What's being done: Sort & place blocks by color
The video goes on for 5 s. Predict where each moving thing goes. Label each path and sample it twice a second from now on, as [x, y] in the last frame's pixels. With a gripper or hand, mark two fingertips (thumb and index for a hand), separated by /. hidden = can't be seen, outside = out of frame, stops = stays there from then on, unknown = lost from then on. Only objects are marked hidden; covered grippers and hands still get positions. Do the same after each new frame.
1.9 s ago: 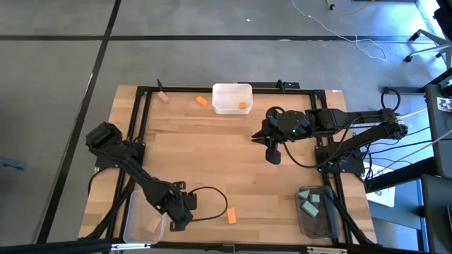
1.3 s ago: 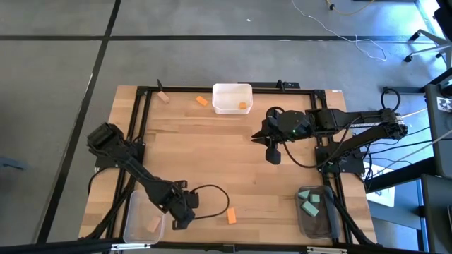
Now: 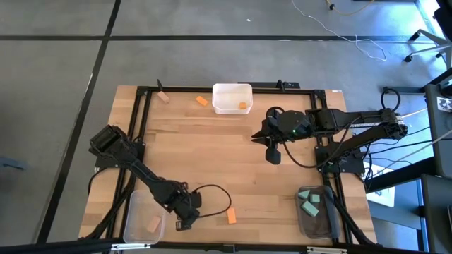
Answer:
robot's left gripper: [189, 208]/[189, 214] [170, 204]/[171, 210] [148, 206]/[151, 211] [149, 205]/[153, 209] [149, 203]/[154, 209] [148, 205]/[153, 211] [172, 173]/[177, 177] [172, 132]/[178, 133] [158, 105]/[165, 104] [155, 100]/[162, 99] [161, 101]/[168, 99]
robot's right gripper: [252, 141]/[252, 137] [252, 141]/[252, 137] [252, 141]/[252, 137] [252, 141]/[252, 137] [252, 149]/[252, 145] [252, 149]/[252, 145] [252, 148]/[252, 145] [252, 148]/[252, 145] [251, 147]/[250, 144] [249, 131]/[249, 128] [249, 124]/[250, 121]

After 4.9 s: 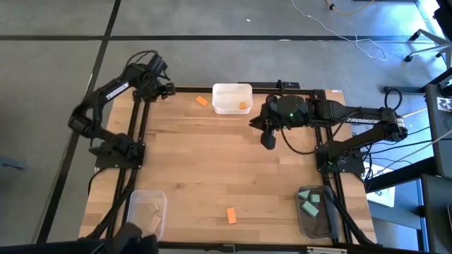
hand on the left: outside outside outside outside [148, 246]/[143, 239] [150, 243]/[144, 236] [151, 239]/[146, 232] [152, 237]/[146, 230] [152, 237]/[146, 230] [151, 238]/[146, 231] [150, 241]/[145, 235]
robot's left gripper: [157, 101]/[165, 99] [168, 97]/[175, 95] [162, 94]/[169, 92] [161, 94]/[168, 92] [160, 99]/[166, 96] [162, 98]/[169, 96] [161, 98]/[167, 95] [161, 99]/[167, 96] [162, 100]/[168, 97] [163, 100]/[167, 97] [167, 99]/[168, 99]
robot's right gripper: [249, 125]/[250, 122] [247, 113]/[248, 110] [231, 108]/[232, 105] [231, 111]/[231, 108] [231, 111]/[231, 108] [231, 111]/[231, 108] [232, 106]/[233, 103] [234, 102]/[234, 99] stops

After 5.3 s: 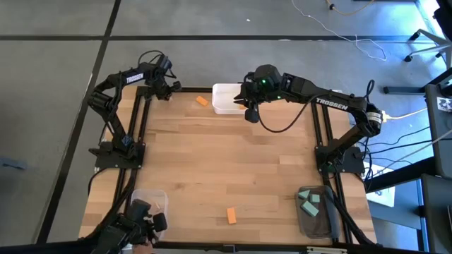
tan rectangular block: [165, 96] [165, 96] [166, 96] [167, 95] [168, 95] [171, 95] [174, 96] [176, 97] hidden hidden hidden
hand on the left: [150, 243]/[144, 237] [148, 236]/[142, 230] [151, 237]/[143, 231] [153, 237]/[144, 231] [152, 235]/[144, 229] [154, 234]/[145, 228] [155, 236]/[147, 230] [157, 237]/[147, 232] [159, 242]/[151, 236] [161, 245]/[153, 239] outside
robot's left gripper: [169, 99]/[169, 99] [166, 87]/[166, 87] [166, 98]/[166, 98] [171, 97]/[171, 97] [167, 94]/[167, 94] [170, 97]/[170, 97] [175, 95]/[175, 95] [173, 98]/[173, 98] [178, 101]/[178, 101] [183, 106]/[183, 106] [186, 110]/[186, 110]

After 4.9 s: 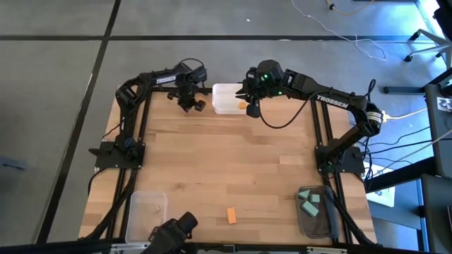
robot's left gripper: [187, 112]/[187, 112] [187, 105]/[187, 105] [188, 102]/[188, 102] [187, 101]/[187, 101] [185, 104]/[185, 104] [192, 114]/[192, 114] [199, 123]/[199, 123] [200, 110]/[200, 110] [192, 107]/[192, 107] [187, 106]/[187, 106] [168, 100]/[168, 100]
robot's right gripper: [236, 97]/[236, 94] [236, 97]/[236, 94] [236, 97]/[236, 94] [236, 97]/[236, 94] [236, 97]/[236, 94] [236, 97]/[236, 94] [238, 99]/[238, 96] [244, 100]/[244, 98] [242, 93]/[244, 86] [235, 88]/[238, 79] [214, 99]/[214, 89]

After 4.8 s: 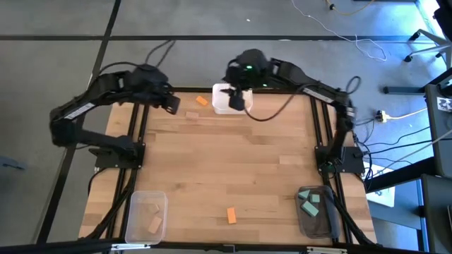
tan rectangular block: [192, 115] [192, 115] [192, 115] [192, 115] [192, 115] [192, 115] [192, 115] [192, 115] hidden hidden [191, 149]
robot's left gripper: [177, 101]/[177, 101] [156, 101]/[156, 101] [152, 105]/[152, 105] stops
robot's right gripper: [221, 90]/[223, 80] [203, 113]/[202, 104] [189, 118]/[191, 111] [191, 116]/[193, 109] [192, 115]/[194, 108] [190, 117]/[193, 111] [190, 114]/[193, 108] [191, 115]/[193, 109] [190, 126]/[191, 122] [187, 148]/[187, 145] [186, 145]/[186, 139]

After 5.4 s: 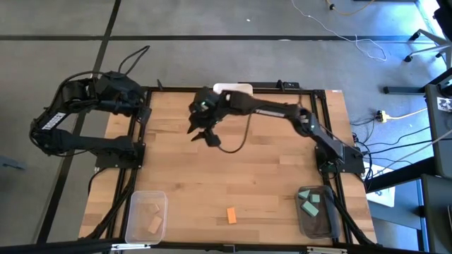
robot's left gripper: [152, 110]/[152, 110] [156, 117]/[156, 117] [166, 125]/[166, 125] [167, 130]/[167, 130] [168, 133]/[168, 133] [164, 133]/[165, 136] [166, 121]/[169, 136] [182, 133]/[183, 147] [189, 140]/[189, 153] stops
robot's right gripper: [191, 141]/[188, 134] [220, 127]/[217, 119] [240, 132]/[237, 124] [241, 127]/[239, 119] [227, 121]/[225, 113] [216, 114]/[214, 105] [215, 113]/[213, 105] [215, 113]/[213, 105] [219, 116]/[217, 108] stops

